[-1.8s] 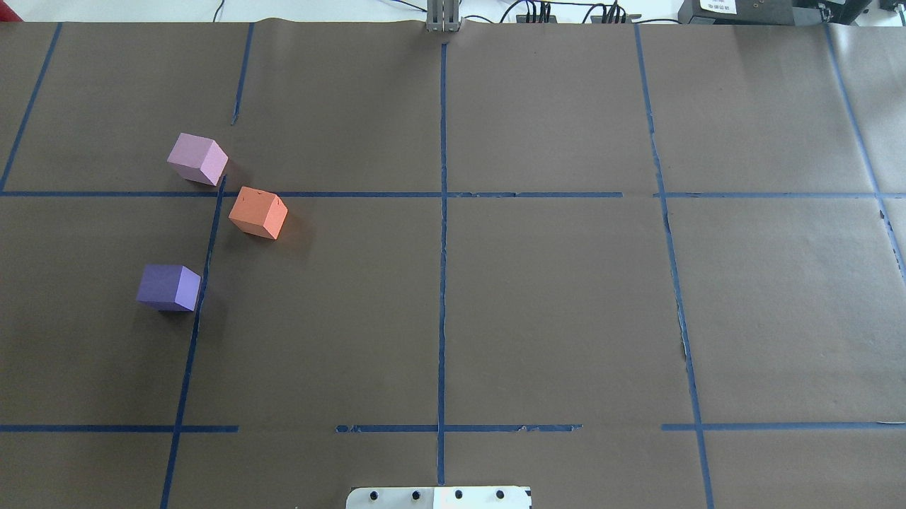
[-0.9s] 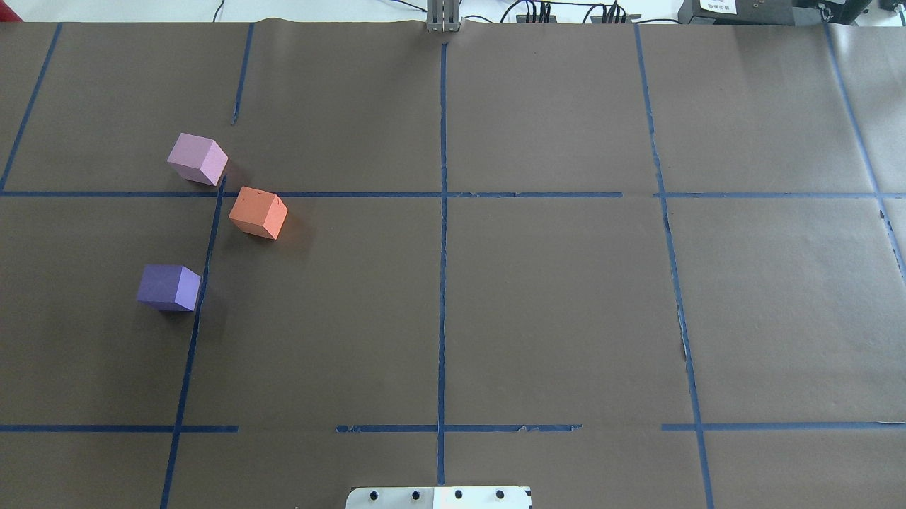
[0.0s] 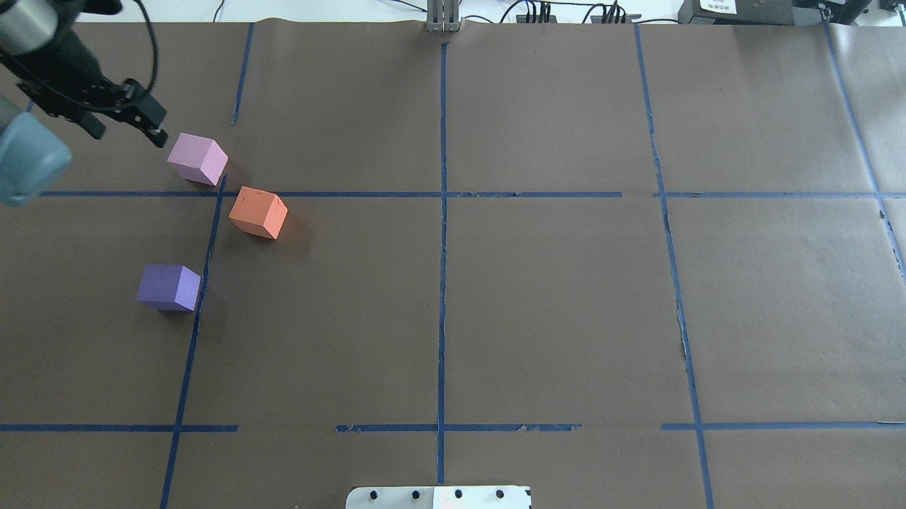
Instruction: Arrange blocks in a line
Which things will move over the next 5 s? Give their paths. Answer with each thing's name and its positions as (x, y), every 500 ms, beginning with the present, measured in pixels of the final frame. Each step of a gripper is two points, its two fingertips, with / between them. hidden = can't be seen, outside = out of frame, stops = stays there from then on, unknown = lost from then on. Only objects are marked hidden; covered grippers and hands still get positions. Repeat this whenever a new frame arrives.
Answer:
orange block: (258, 213) (258, 213) (258, 213) (258, 213) (258, 213) (258, 213) (258, 215) (256, 211) (250, 203) (206, 175) (153, 174)
robot's left gripper: (124, 143)/(179, 152) (192, 173)/(240, 185) (209, 183)/(255, 197) (222, 198)/(268, 210) (230, 205)/(276, 216) (231, 205)/(278, 216) (239, 208)/(285, 217) (241, 208)/(284, 217) (239, 197)/(268, 203) (187, 162)/(220, 171) (134, 172)/(169, 177)

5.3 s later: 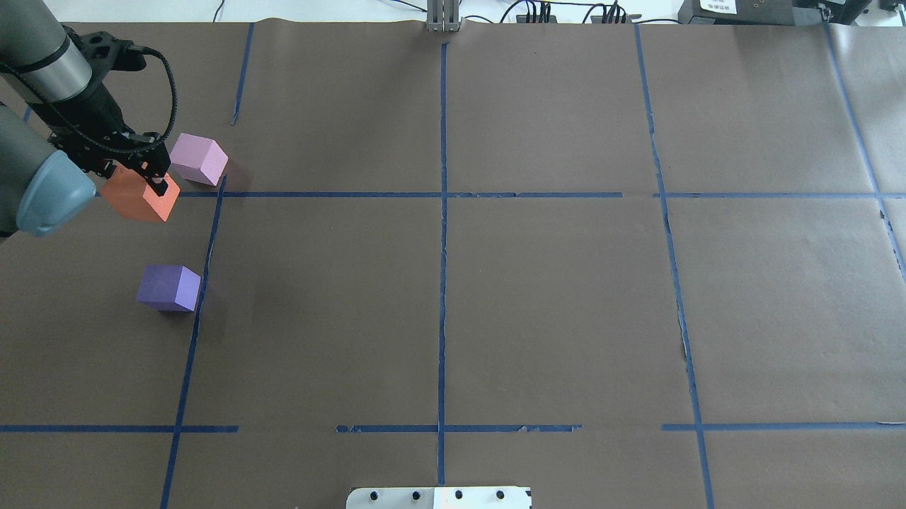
orange block: (139, 192) (152, 190) (166, 192) (172, 199) (171, 203) (171, 209) (176, 216) (179, 220) stops
robot's left gripper: (127, 188)/(162, 191) (144, 189)/(176, 189) (155, 190)/(184, 190) (164, 197)/(193, 197) (161, 203)/(190, 204) (160, 207)/(189, 208) (165, 214)/(194, 214) (168, 219)/(197, 220) (157, 215)/(205, 217) (156, 205)/(205, 207) (97, 163)/(150, 168)

